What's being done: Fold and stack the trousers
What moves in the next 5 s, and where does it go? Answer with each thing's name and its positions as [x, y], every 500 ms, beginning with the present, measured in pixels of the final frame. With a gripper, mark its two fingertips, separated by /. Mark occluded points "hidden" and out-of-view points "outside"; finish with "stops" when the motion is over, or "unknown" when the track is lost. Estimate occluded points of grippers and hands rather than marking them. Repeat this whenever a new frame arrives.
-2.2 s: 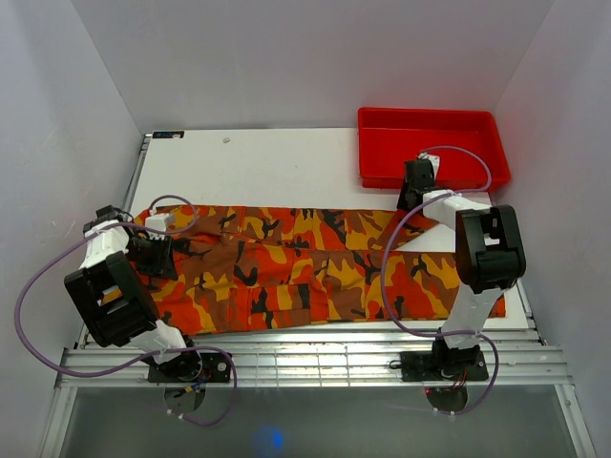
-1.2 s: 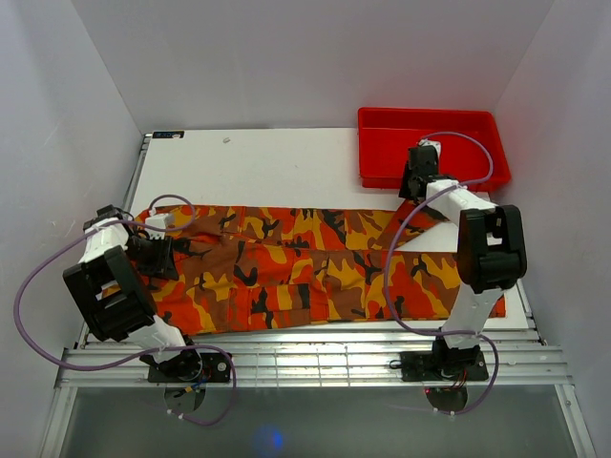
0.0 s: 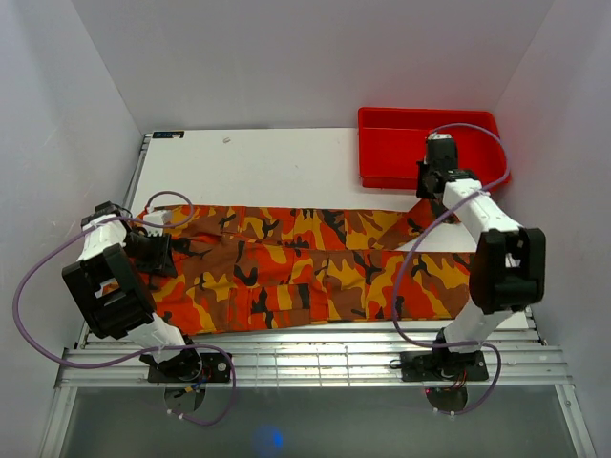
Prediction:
orange camouflage trousers: [294, 269] [297, 269] [300, 270] [302, 270] [302, 270] [302, 271] [303, 271] stops
robot's left gripper: [168, 275]/[177, 275] [167, 270]/[176, 270] [155, 232]/[165, 232] [141, 191]/[149, 195] [150, 222]/[153, 227] [151, 229]/[152, 230] [143, 219]/[146, 226] [145, 217]/[149, 225] [148, 223]/[155, 237] [123, 187]/[132, 203] [139, 226]/[144, 239]
robot's right gripper: [427, 193]/[427, 193] [471, 252]/[472, 252] [470, 215]/[483, 213] [452, 241]/[461, 236] [454, 235]/[468, 221] [447, 208]/[457, 191] [442, 215]/[443, 212] [443, 212]/[443, 212] [448, 211]/[448, 211] stops

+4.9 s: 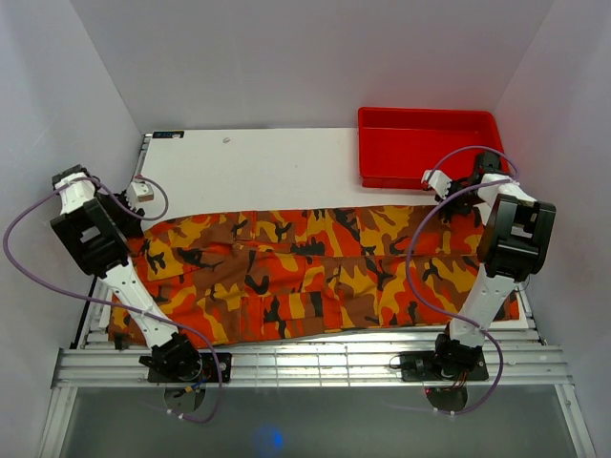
orange camouflage trousers: [306, 274] [306, 273] [304, 261] [302, 254] [302, 266] [302, 280] [302, 286] stops
robot's left gripper: [138, 222]/[143, 235] [143, 234]/[143, 235] [138, 209]/[138, 209] [126, 199]/[126, 199] [109, 230]/[109, 230] [125, 288]/[125, 288] [122, 292]/[122, 292] [117, 303]/[128, 312] [85, 256]/[109, 279] [142, 276]/[162, 289] [140, 278]/[161, 288]
robot's right gripper: [449, 210]/[449, 210] [450, 210]/[450, 210] [463, 184]/[463, 184] [484, 173]/[484, 173] [491, 225]/[491, 225] [481, 292]/[481, 292] [493, 276]/[493, 276] [480, 308]/[492, 295] [535, 262]/[554, 240] [490, 274]/[508, 270] [481, 293]/[497, 294]

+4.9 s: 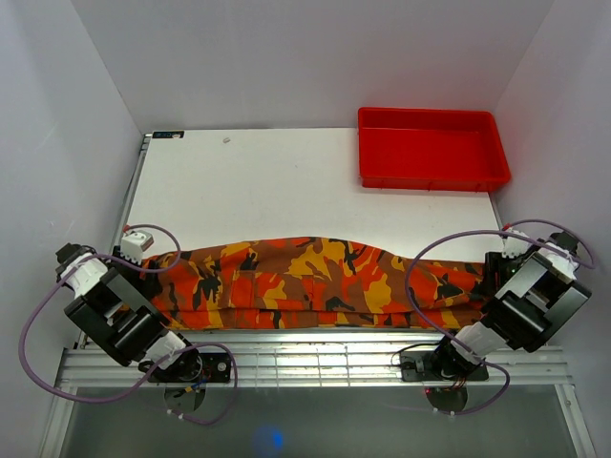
robot's left gripper: [139, 278]/[161, 288] [139, 280]/[161, 289] [136, 279]/[159, 287] [135, 279]/[158, 287] [117, 271]/[140, 278] [126, 284]/[142, 303] [124, 267]/[145, 288] [118, 275]/[142, 291] [159, 295]/[182, 317] [161, 301]/[182, 323] [161, 301]/[181, 324]
robot's right gripper: [481, 291]/[499, 292] [498, 280]/[498, 280] [493, 286]/[522, 282] [490, 295]/[504, 295] [494, 302]/[494, 302] [495, 292]/[509, 293] [488, 306]/[507, 309] [495, 309]/[495, 309] [497, 303]/[497, 303] [499, 302]/[499, 302] [510, 291]/[510, 291]

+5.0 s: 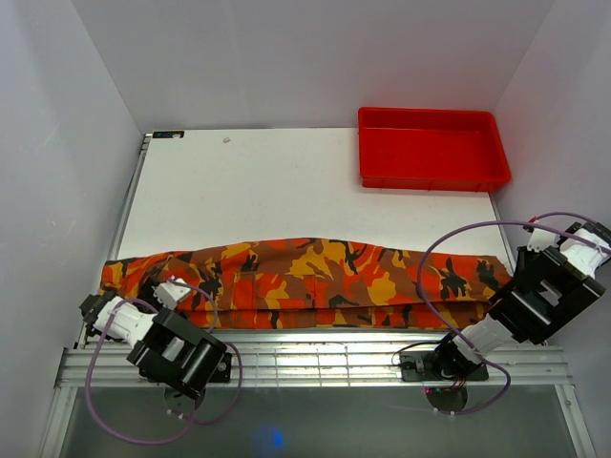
orange camouflage trousers: [305, 287] [305, 288] [305, 285] [306, 273] [307, 260] stops
robot's left gripper: [161, 301]/[181, 324] [160, 302]/[179, 325] [130, 264]/[146, 283] [162, 265]/[174, 269] [144, 221]/[162, 222] [108, 270]/[127, 264] [123, 277]/[138, 267] [129, 274]/[138, 266] [131, 280]/[141, 270] [134, 276]/[136, 274] [130, 261]/[130, 261]
robot's right gripper: [510, 292]/[510, 292] [510, 300]/[510, 300] [499, 296]/[499, 296] [502, 282]/[502, 282] [498, 272]/[498, 272] [503, 268]/[503, 268] [504, 266]/[504, 266] [504, 266]/[504, 266] [504, 266]/[504, 266] [504, 266]/[504, 266] [510, 252]/[510, 252]

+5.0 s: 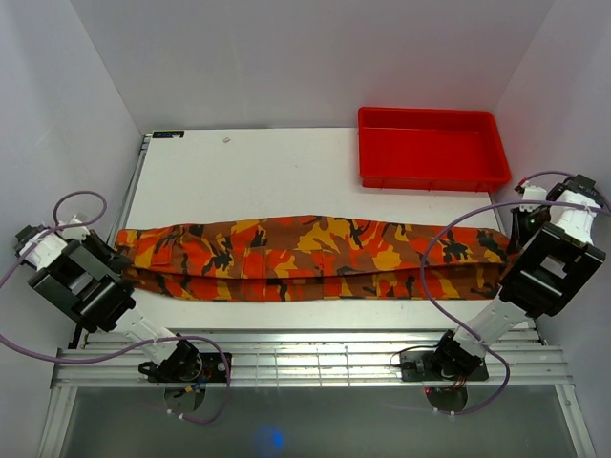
orange camouflage trousers: [307, 260] [309, 262] [307, 268] [307, 270] stops
robot's left gripper: [130, 261]/[130, 261] [131, 262]/[131, 262] [132, 287]/[132, 287] [115, 261]/[115, 261] [114, 296]/[127, 286] [129, 214]/[153, 227] [217, 220]/[227, 225] [231, 238]/[232, 239] [230, 248]/[230, 248] [210, 218]/[221, 225] [194, 209]/[205, 212]
robot's right gripper: [510, 252]/[510, 252] [521, 259]/[521, 259] [509, 288]/[509, 288] [516, 269]/[516, 269] [505, 295]/[522, 295] [448, 220]/[460, 214] [358, 206]/[365, 200] [332, 208]/[338, 203] [316, 203]/[324, 196] [270, 230]/[277, 222] [270, 241]/[270, 240]

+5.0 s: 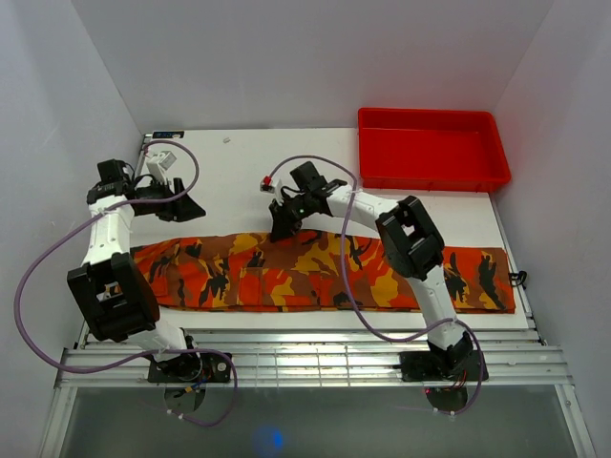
robot's left gripper: [195, 209]/[206, 212] [194, 226]/[205, 225] [217, 243]/[229, 245] [232, 248]/[244, 252] [234, 250]/[234, 250] [235, 239]/[235, 239] [233, 223]/[233, 223] [231, 206]/[239, 208] [168, 196]/[189, 199] [167, 262]/[183, 261] [164, 263]/[180, 261]
robot's right gripper: [270, 240]/[270, 239] [270, 281]/[270, 281] [268, 279]/[268, 279] [267, 278]/[267, 278] [274, 285]/[276, 257] [293, 284]/[293, 268] [306, 290]/[306, 287] [305, 289]/[305, 289] [343, 247]/[351, 235] [443, 256]/[452, 252] [481, 251]/[495, 249]

